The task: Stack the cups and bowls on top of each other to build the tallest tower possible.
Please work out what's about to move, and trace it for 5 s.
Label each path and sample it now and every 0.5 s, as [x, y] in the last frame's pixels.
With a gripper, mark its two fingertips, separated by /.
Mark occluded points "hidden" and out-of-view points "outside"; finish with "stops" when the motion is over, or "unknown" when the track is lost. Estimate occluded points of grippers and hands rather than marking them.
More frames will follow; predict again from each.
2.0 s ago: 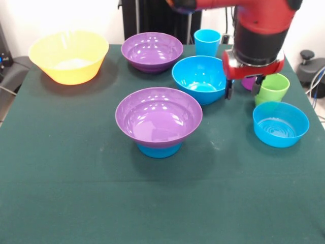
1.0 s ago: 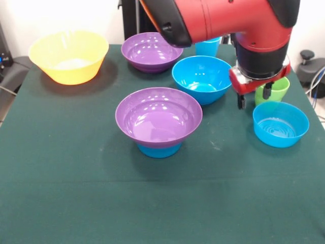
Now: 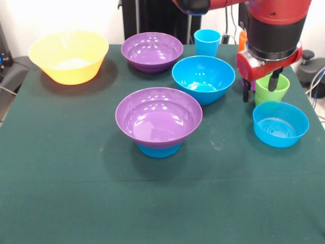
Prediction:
gripper: [270, 90]/[252, 98] [273, 79]/[255, 87] [264, 68]/[247, 76] [261, 64]/[244, 73] [259, 70]/[243, 79] [269, 80]/[252, 90] [272, 82]/[256, 92] [271, 84]/[255, 94] [270, 85]/[255, 95] [270, 85]/[255, 96] [271, 88]/[257, 98]

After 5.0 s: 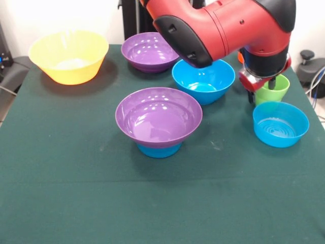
green cup: [272, 90] [272, 90] [272, 90] [273, 91] [274, 93] [272, 91] [261, 83] [251, 72] [241, 62] [210, 69] [179, 80]
gripper: [271, 88]/[257, 98] [269, 90]/[256, 100] [270, 91]/[257, 101] [268, 94]/[258, 101] [263, 98]/[263, 98] [262, 98]/[262, 98] [250, 87]/[250, 87] [237, 78]/[237, 78] [226, 64]/[226, 64] [196, 72]/[196, 72] [164, 84]/[164, 84]

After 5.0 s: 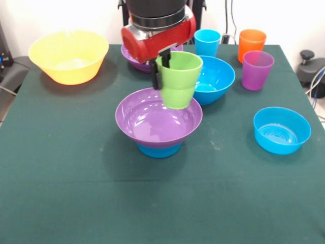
green cup: [179, 80] [170, 80] [162, 80] [156, 91] [149, 104] [138, 106] [133, 90] [138, 88] [146, 94] [157, 105] [163, 109]
gripper: [164, 84]/[164, 84] [156, 84]/[156, 84] [149, 83]/[149, 83] [141, 94]/[141, 94] [138, 114]/[138, 114] [125, 114]/[125, 114] [116, 97]/[116, 97] [122, 83]/[122, 83] [132, 95]/[132, 95] [145, 111]/[145, 111] [152, 114]/[152, 114]

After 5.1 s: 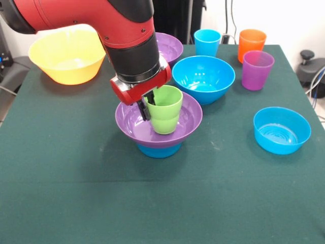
gripper: [152, 115]/[152, 115] [152, 115]/[152, 115] [150, 115]/[150, 115] [150, 115]/[150, 115] [149, 115]/[149, 115] [149, 115]/[149, 115] [152, 114]/[147, 117] [157, 111]/[141, 121] [157, 111]/[141, 121] [156, 108]/[140, 118] [156, 103]/[140, 113]

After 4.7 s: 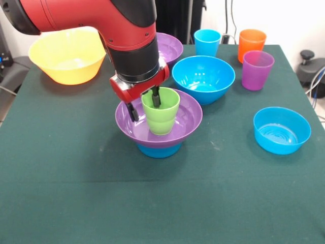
gripper: [156, 106]/[140, 116] [155, 102]/[139, 112] [152, 95]/[135, 105] [151, 82]/[132, 93] [148, 64]/[129, 75] [142, 55]/[122, 66] [147, 49]/[125, 61] [162, 61]/[138, 74] [188, 93]/[165, 108] [194, 117]/[173, 132] [189, 114]/[168, 130]

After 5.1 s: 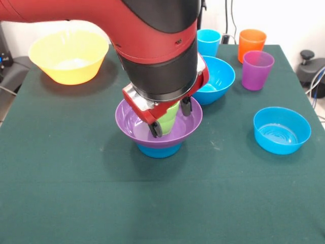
gripper: [188, 114]/[166, 130] [180, 110]/[157, 126] [178, 97]/[155, 114] [161, 73]/[140, 91] [126, 51]/[105, 71] [102, 38]/[82, 59] [102, 39]/[82, 60] [122, 31]/[105, 55] [142, 30]/[129, 54] [139, 47]/[127, 69] [143, 45]/[129, 63]

